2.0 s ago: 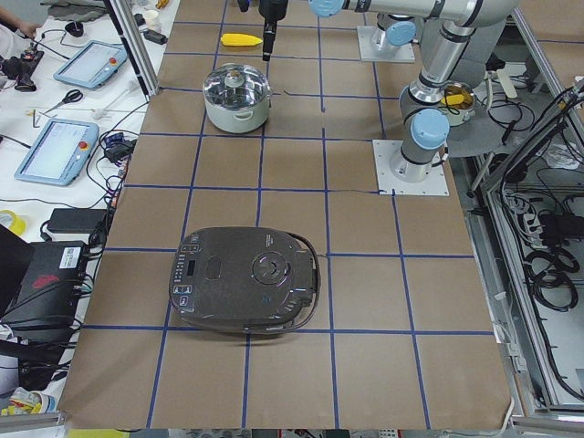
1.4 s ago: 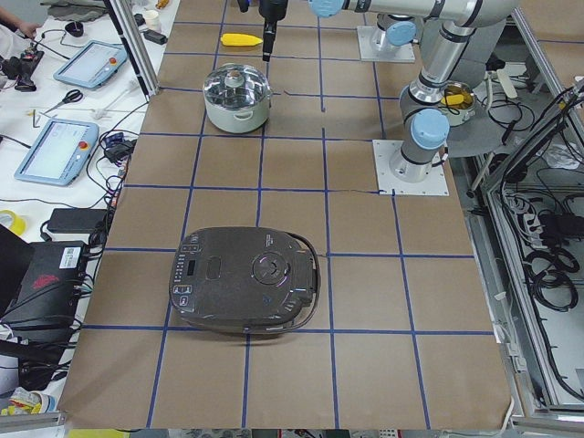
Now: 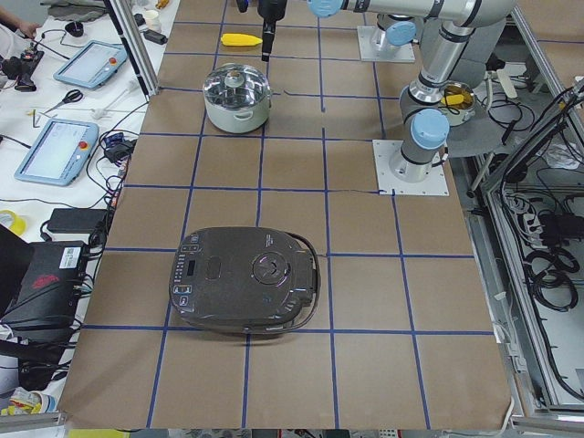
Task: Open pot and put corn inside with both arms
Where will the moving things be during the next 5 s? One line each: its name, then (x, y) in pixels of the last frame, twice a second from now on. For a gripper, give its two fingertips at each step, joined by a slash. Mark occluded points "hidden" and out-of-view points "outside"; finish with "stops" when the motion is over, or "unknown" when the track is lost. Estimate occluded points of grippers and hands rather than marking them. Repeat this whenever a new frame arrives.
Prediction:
glass pot lid: (236, 86) (236, 86) (236, 86) (236, 86) (236, 86) (236, 86) (235, 85) (233, 84) (233, 98) (235, 131) (237, 165)
right gripper: (265, 60)/(266, 53) (252, 61)/(255, 54) (241, 69)/(243, 61) (238, 76)/(240, 67) (236, 82)/(236, 74) (235, 85)/(235, 76) (235, 83)/(235, 75) (233, 81)/(233, 73) (232, 95)/(232, 88) (233, 129)/(233, 122) (234, 164)/(235, 156)

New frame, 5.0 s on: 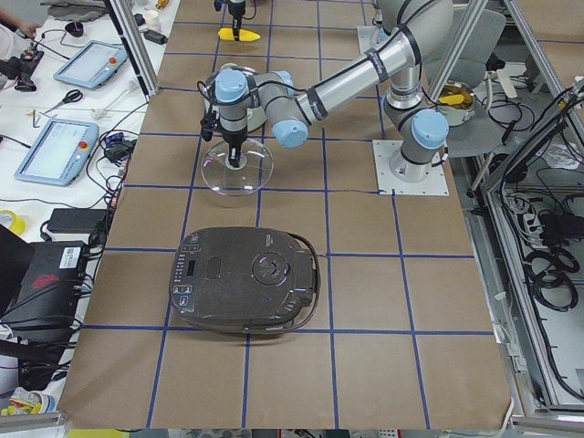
glass pot lid: (237, 167) (242, 178) (246, 185) (249, 189) stops
yellow corn cob: (238, 35) (229, 22) (228, 33) (233, 60) (234, 80) (235, 90) (235, 96) (235, 101) stops
left gripper: (236, 40)/(237, 33) (227, 28)/(227, 20) (226, 40)/(226, 32) (230, 67)/(231, 58) (231, 87)/(232, 78) (232, 82)/(233, 73) (233, 72)/(234, 64) (234, 65)/(235, 57) outside outside outside
right gripper: (235, 166)/(235, 158) (241, 176)/(242, 168) (246, 182)/(247, 174) (249, 185)/(250, 178) (248, 187)/(249, 179) (245, 183)/(246, 175) (242, 178)/(243, 169) (243, 160)/(245, 150) (256, 110)/(258, 101) (269, 62)/(271, 54) (270, 62)/(272, 54)

